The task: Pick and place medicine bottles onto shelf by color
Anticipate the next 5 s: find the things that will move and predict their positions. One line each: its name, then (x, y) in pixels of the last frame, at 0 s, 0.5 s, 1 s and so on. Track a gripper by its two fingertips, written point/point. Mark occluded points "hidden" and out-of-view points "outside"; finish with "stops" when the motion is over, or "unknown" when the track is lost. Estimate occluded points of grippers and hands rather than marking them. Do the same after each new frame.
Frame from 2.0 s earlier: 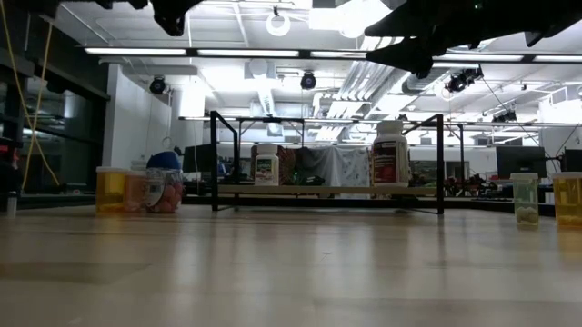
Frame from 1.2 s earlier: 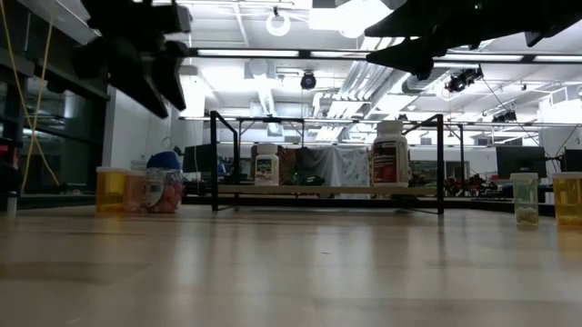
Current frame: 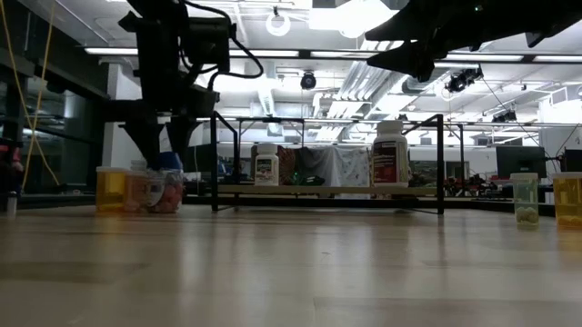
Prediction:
clear jar with blue lid: (164, 183) (165, 183) (168, 176) (186, 140) (231, 146) (267, 152) (267, 159) (266, 158) (267, 163) stops
robot's left gripper: (179, 165)/(156, 171) (177, 168)/(157, 173) (180, 163)/(164, 167) (199, 124)/(182, 125) (264, 90)/(257, 93) (268, 144)/(263, 147) (274, 147)/(270, 150) (272, 146)/(268, 150) (274, 145)/(270, 150) (287, 115)/(288, 116) (334, 64)/(339, 53)
robot's right gripper: (365, 38)/(366, 62) (365, 38)/(366, 62) (366, 38)/(367, 62) (366, 40)/(367, 64) (366, 40)/(367, 64) (367, 43)/(367, 66) (367, 43)/(367, 66) (367, 43)/(367, 66) (367, 43)/(367, 66) (367, 44)/(368, 67) (368, 49)/(369, 72)

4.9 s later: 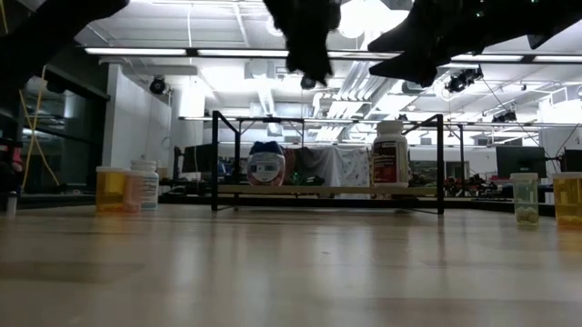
robot's left gripper: (327, 83)/(332, 74) outside (232, 2)/outside (193, 41)/(191, 26) (153, 128)/(156, 119) (138, 138)/(145, 130) (113, 157)/(127, 152) (120, 162)/(133, 158) (134, 156)/(146, 150) stops
robot's right gripper: (368, 49)/(369, 71) (371, 46)/(370, 70) (371, 45)/(370, 69) (367, 41)/(368, 65) (366, 40)/(367, 63) (366, 37)/(367, 60) stops

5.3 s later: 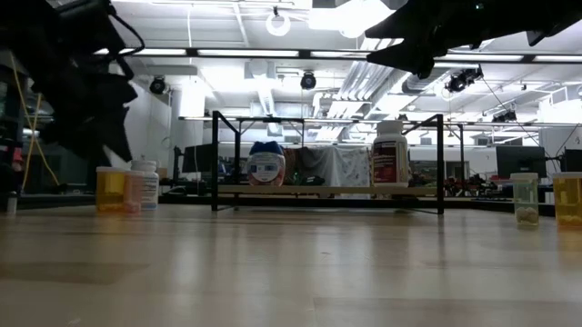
amber pill bottle: (112, 190) (112, 190) (111, 189) (108, 189) (106, 189) (106, 189) (106, 187) (106, 184) (105, 182) (104, 181) (102, 175)
robot's left gripper: (111, 169)/(128, 162) (108, 169)/(127, 163) (114, 174)/(131, 170) (117, 174)/(134, 170) (108, 176)/(124, 175) (106, 178)/(122, 176) (107, 178)/(120, 176) (107, 179)/(120, 176) (107, 173)/(120, 168) (106, 173)/(118, 167) (105, 168)/(115, 158)

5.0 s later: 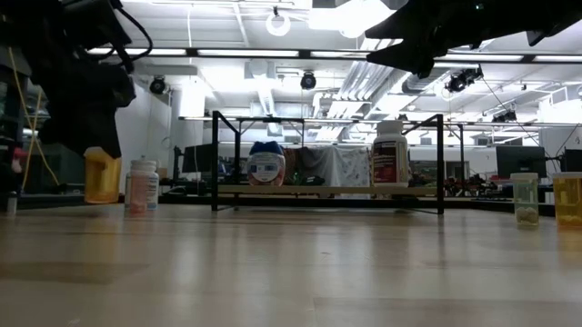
amber pill bottle: (102, 175) (179, 133) (256, 91) (273, 146) (268, 151) (266, 166) (260, 167) stops
robot's left gripper: (105, 168)/(115, 158) (167, 115)/(169, 92) (257, 85)/(263, 74) (277, 137)/(279, 136) (273, 142)/(276, 140) (267, 159)/(270, 156) (262, 158)/(265, 159) (262, 158)/(266, 158) (263, 158)/(266, 158) (267, 146)/(273, 146) (279, 114)/(284, 103)

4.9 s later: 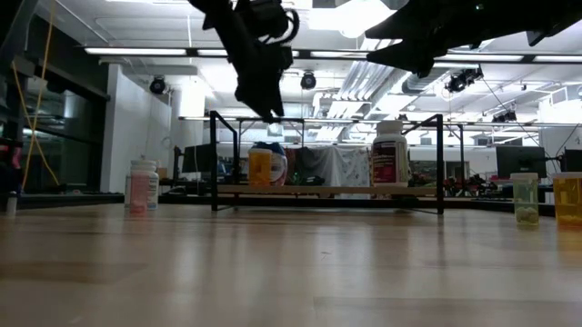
robot's left gripper: (273, 122)/(281, 116) (283, 56)/(276, 30) (222, 36)/(217, 10) (219, 44)/(215, 20) stops
robot's right gripper: (366, 35)/(366, 58) (366, 35)/(366, 58) (365, 34)/(366, 57) (365, 34)/(366, 57) (366, 42)/(368, 64) (366, 42)/(368, 64) (386, 65)/(390, 89) (493, 151)/(511, 159) (503, 171)/(517, 177) (510, 194)/(523, 192) (513, 193)/(522, 192)

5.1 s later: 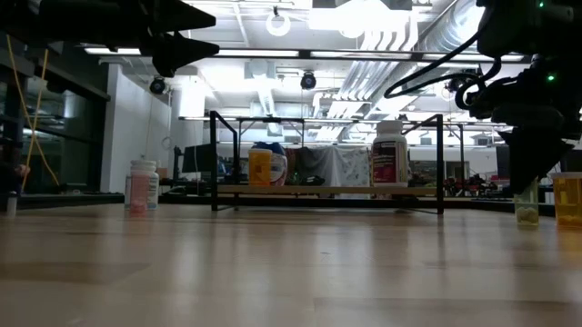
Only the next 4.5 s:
pale green pill vial: (526, 200) (501, 183) (368, 101) (336, 124) (347, 148) (347, 156) (349, 161) (351, 163) (354, 165) (357, 168)
robot's right gripper: (514, 193)/(521, 192) (491, 174)/(495, 176) (364, 93)/(369, 96) (331, 120)/(336, 120) (343, 146)/(351, 147) (343, 156)/(351, 157) (341, 156)/(350, 157) (343, 157)/(351, 158) (349, 164)/(357, 164) (351, 165)/(359, 165)

